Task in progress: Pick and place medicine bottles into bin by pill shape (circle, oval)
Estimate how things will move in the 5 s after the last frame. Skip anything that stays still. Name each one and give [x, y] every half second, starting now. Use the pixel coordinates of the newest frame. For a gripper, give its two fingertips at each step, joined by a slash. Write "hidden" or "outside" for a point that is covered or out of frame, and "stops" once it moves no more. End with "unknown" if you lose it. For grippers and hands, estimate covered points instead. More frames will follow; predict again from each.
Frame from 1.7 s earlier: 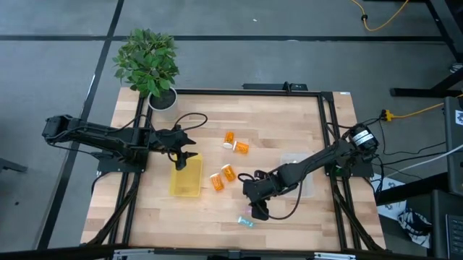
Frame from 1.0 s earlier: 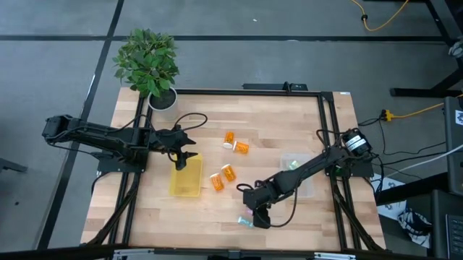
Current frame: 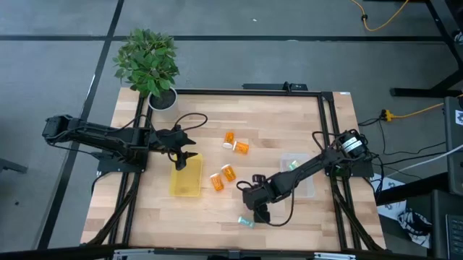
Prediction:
robot's right gripper: [252, 206]/[252, 198] [255, 188]/[256, 180] [255, 187]/[256, 180] [255, 177]/[256, 173] [280, 169]/[284, 165] [297, 175]/[301, 172] [293, 174]/[298, 171] [292, 174]/[297, 170] [288, 171]/[297, 165] [278, 168]/[288, 159] [250, 216]/[251, 201]

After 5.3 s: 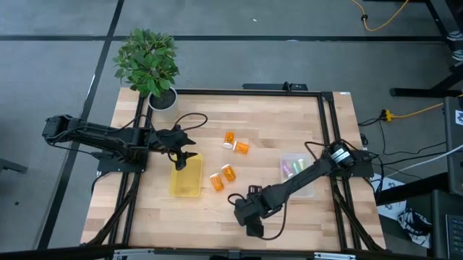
robot's right gripper: [249, 221]/[250, 207] [245, 227]/[246, 213] [250, 209]/[250, 195] [251, 211]/[250, 197] [253, 215]/[243, 206] [251, 216]/[240, 207] [251, 215]/[240, 206] [249, 212]/[245, 207] [259, 185]/[258, 180] [280, 161]/[282, 157] [300, 166]/[304, 163]

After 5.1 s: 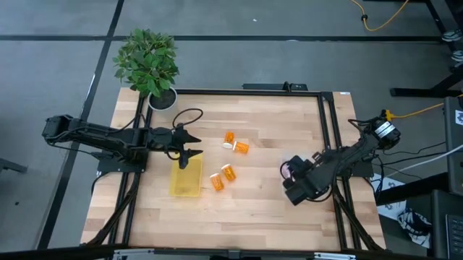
orange pill bottle with white cap: [241, 147] [241, 147] [241, 147] [241, 147] [241, 147] [241, 147] [240, 147] [239, 147] [236, 150] [219, 164] [198, 178]
robot's right gripper: [298, 168]/[302, 165] [294, 171]/[299, 167] [284, 161]/[293, 155] [251, 151]/[259, 143] [247, 144]/[253, 135] [244, 146]/[249, 138] [240, 153]/[243, 143] [239, 153]/[241, 144] [238, 151]/[240, 144] [217, 175]/[217, 166] [199, 184]/[198, 175]

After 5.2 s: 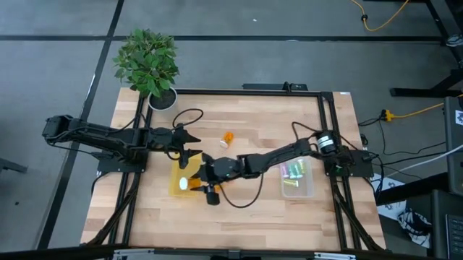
orange pill bottle with white cap: [190, 183] [187, 183] [183, 185] [180, 187] stops
robot's right gripper: [191, 189]/[190, 179] [187, 189]/[186, 180] [186, 188]/[186, 174] [186, 186]/[187, 171] [204, 180]/[209, 164] [228, 176]/[238, 163] [226, 175]/[235, 164] [231, 176]/[240, 165] [226, 175]/[233, 163] [228, 175]/[233, 165] [228, 171]/[232, 164]

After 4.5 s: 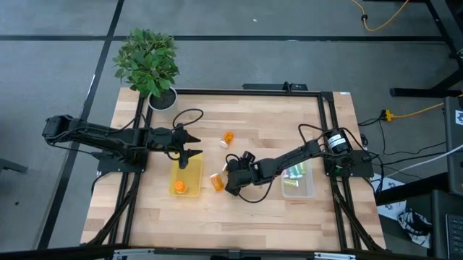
orange pill bottle with white cap: [230, 170] [229, 168] [207, 183] [199, 178] [190, 179] [184, 183] [185, 182] [187, 181] [190, 178] [193, 176] [193, 176]
robot's left gripper: [200, 141]/[202, 151] [200, 141]/[202, 151] [200, 141]/[202, 151] [200, 139]/[202, 149] [200, 139]/[203, 149] [200, 139]/[202, 149] [200, 139]/[202, 149] [200, 139]/[202, 149] [200, 139]/[202, 149] [198, 137]/[200, 148] [185, 141]/[185, 151]
robot's right gripper: [228, 175]/[233, 165] [228, 171]/[232, 164] [207, 187]/[208, 179] [197, 185]/[197, 176] [189, 184]/[189, 175] [182, 187]/[182, 178] [183, 188]/[183, 177] [183, 188]/[183, 175] [182, 188]/[183, 174] [194, 195]/[194, 179] [198, 196]/[197, 179]

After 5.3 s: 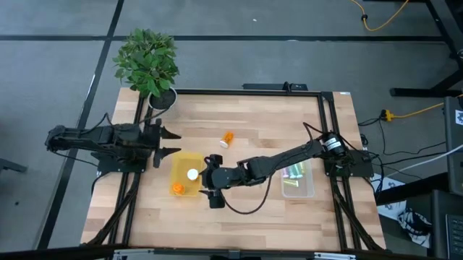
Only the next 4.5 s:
robot's right gripper: [200, 192]/[200, 175] [201, 186]/[203, 171] [205, 182]/[208, 167] [220, 168]/[225, 154] [225, 166]/[230, 152] [232, 155]/[236, 142] [242, 136]/[246, 123] [240, 145]/[242, 131] [242, 144]/[245, 131] [229, 138]/[234, 126]

